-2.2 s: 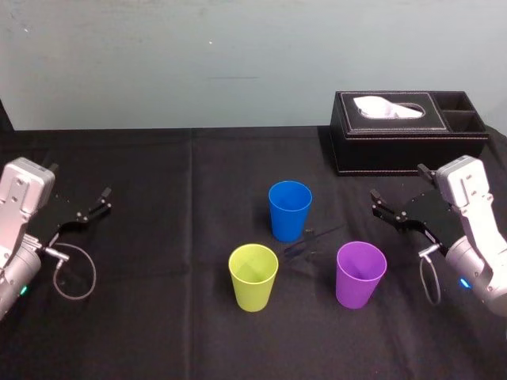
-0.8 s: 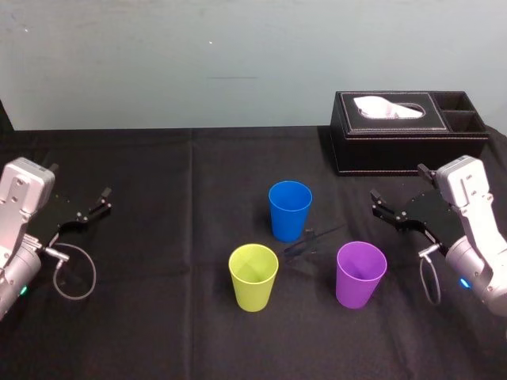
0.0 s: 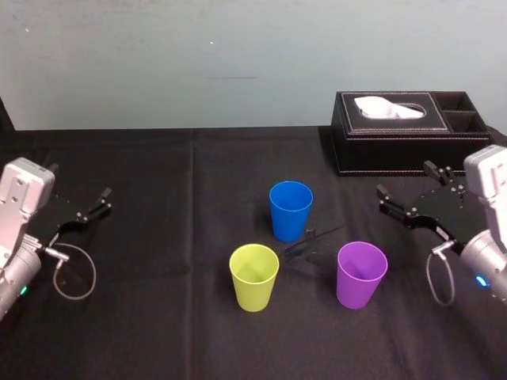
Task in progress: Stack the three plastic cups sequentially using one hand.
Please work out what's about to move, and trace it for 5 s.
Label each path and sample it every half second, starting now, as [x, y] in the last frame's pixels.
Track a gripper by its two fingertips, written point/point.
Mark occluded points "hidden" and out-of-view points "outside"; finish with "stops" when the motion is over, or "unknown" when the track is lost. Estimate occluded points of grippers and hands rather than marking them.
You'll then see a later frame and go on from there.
robot's right gripper: [378, 183]/[422, 162] [402, 183]/[446, 158] [415, 227]/[452, 194] [423, 269]/[453, 229] [409, 305]/[436, 264] [389, 317]/[415, 278] [372, 307]/[399, 270] [362, 303]/[390, 267] [355, 298]/[384, 263] [347, 291]/[376, 258] [338, 286]/[367, 253]

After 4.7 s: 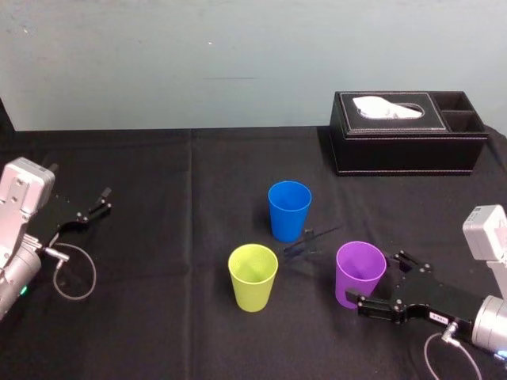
purple plastic cup: [360, 274] [357, 274] [356, 274] [355, 274] [355, 274] [361, 256] [361, 194] [326, 163] [306, 161] [302, 165] [299, 170]
robot's right gripper: [344, 288]/[373, 255] [339, 286]/[368, 253] [340, 283]/[366, 254] [343, 280]/[364, 256] [343, 280]/[364, 256] [348, 264]/[371, 240] [348, 198]/[374, 177] [309, 160]/[336, 141] [289, 159]/[316, 142] [288, 165]/[314, 148] [284, 170]/[310, 153]

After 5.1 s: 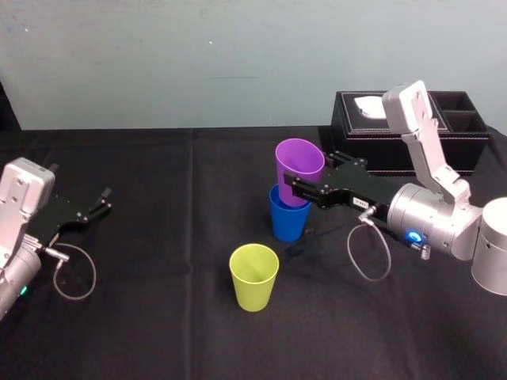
purple plastic cup: [299, 171] [296, 175] [295, 185] [292, 194] [290, 203] stops
robot's right gripper: [284, 170]/[309, 153] [281, 176]/[307, 159] [281, 186]/[306, 169] [280, 187]/[307, 168] [277, 189]/[311, 166] [277, 189]/[312, 166] [296, 195]/[331, 169] [314, 244]/[344, 213] [300, 294]/[325, 256] [281, 314]/[305, 274] [269, 313]/[294, 274]

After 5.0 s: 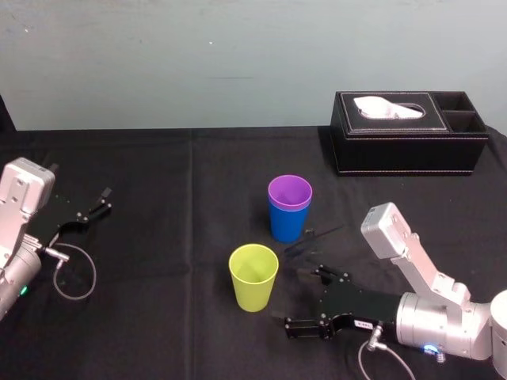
lime green plastic cup: [253, 276] [253, 276] [253, 276] [253, 276] [253, 276] [254, 276] [254, 274] [254, 273] [254, 273] [265, 244] [279, 206]
robot's right gripper: [269, 313]/[294, 274] [258, 306]/[283, 267] [250, 300]/[275, 261] [247, 297]/[272, 259] [242, 293]/[268, 256] [237, 291]/[263, 254] [237, 289]/[262, 254] [240, 284]/[259, 258] [240, 284]/[259, 258] [245, 268]/[265, 241] [264, 215]/[287, 190]

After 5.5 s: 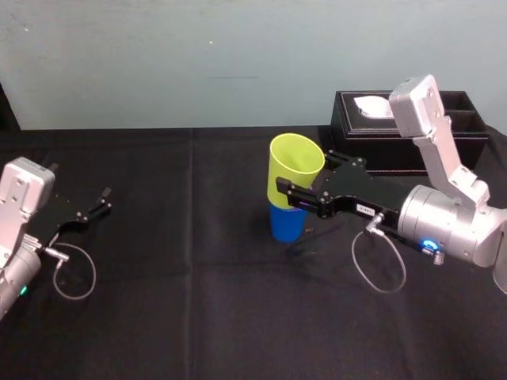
lime green plastic cup: [293, 169] [297, 167] [300, 167] [301, 167] [301, 167] [298, 171] [297, 173] [292, 189] [290, 199] stops
robot's right gripper: [275, 178]/[300, 155] [280, 174]/[305, 154] [282, 173]/[307, 153] [283, 173]/[308, 154] [283, 172]/[308, 154] [280, 177]/[305, 159] [279, 178]/[304, 160] [275, 182]/[310, 157] [275, 180]/[310, 155] [303, 155]/[342, 133] [344, 160]/[384, 140]

